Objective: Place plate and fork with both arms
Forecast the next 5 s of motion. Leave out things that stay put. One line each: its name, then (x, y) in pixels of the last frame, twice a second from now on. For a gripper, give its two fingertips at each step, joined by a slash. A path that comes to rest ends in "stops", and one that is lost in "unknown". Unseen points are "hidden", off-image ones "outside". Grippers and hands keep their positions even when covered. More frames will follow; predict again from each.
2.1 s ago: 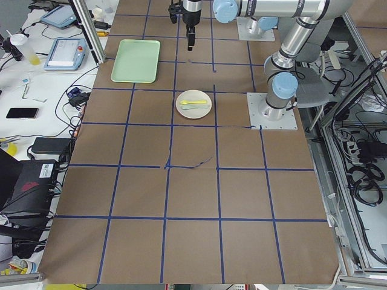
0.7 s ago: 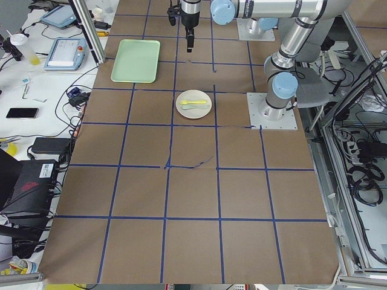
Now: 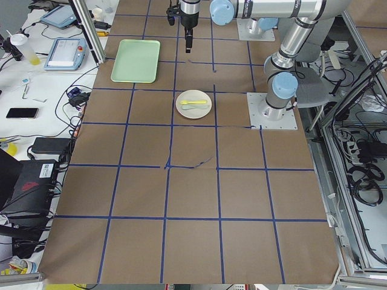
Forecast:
round white plate: (193, 104) (193, 104) (193, 104) (193, 104) (190, 103) (186, 101) (183, 100) (165, 85) (147, 70) (134, 59) (134, 59)
yellow plastic fork: (193, 102) (193, 102) (193, 102) (193, 102) (190, 101) (186, 99) (183, 98) hidden hidden hidden hidden
pale green spoon: (194, 107) (194, 107) (194, 107) (194, 107) (191, 106) (187, 104) (183, 103) hidden hidden hidden hidden
robot's left gripper: (188, 53)/(187, 41) (188, 62)/(187, 50) (190, 101)/(189, 89) (194, 121)/(193, 110) (195, 123)/(194, 116) (194, 119)/(194, 118) (185, 113)/(185, 112) (169, 97)/(169, 97) (148, 80)/(148, 79) (132, 69)/(132, 69) (133, 69)/(133, 68)

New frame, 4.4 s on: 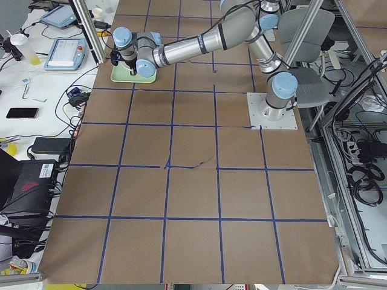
robot's left gripper: (135, 71)/(135, 71) (132, 68)/(132, 68) (135, 70)/(135, 70) (135, 73)/(135, 65) (143, 73)/(142, 60) (162, 57)/(161, 44) (184, 53)/(182, 41) (186, 53)/(184, 41) (186, 54)/(184, 42) stops
robot's right gripper: outside outside outside outside outside outside outside (174, 8)/outside (152, 33)/(151, 25) (139, 45)/(135, 37) (135, 52)/(132, 46)

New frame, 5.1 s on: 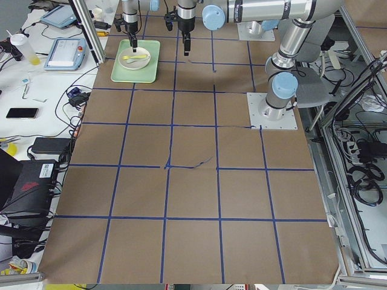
yellow plastic fork: (135, 57) (135, 57) (135, 57) (135, 56) (133, 55) (132, 53) (134, 49) (138, 44) (139, 45) (140, 47) (141, 48)
robot's right gripper: (135, 53)/(132, 46) (139, 59)/(137, 54) (141, 60)/(139, 56) (141, 60)/(140, 57) (140, 58)/(140, 58) (139, 54)/(139, 53) (140, 46)/(140, 45) (145, 47)/(145, 46) (145, 45)/(146, 42) (155, 23)/(157, 15) (174, 2)/outside

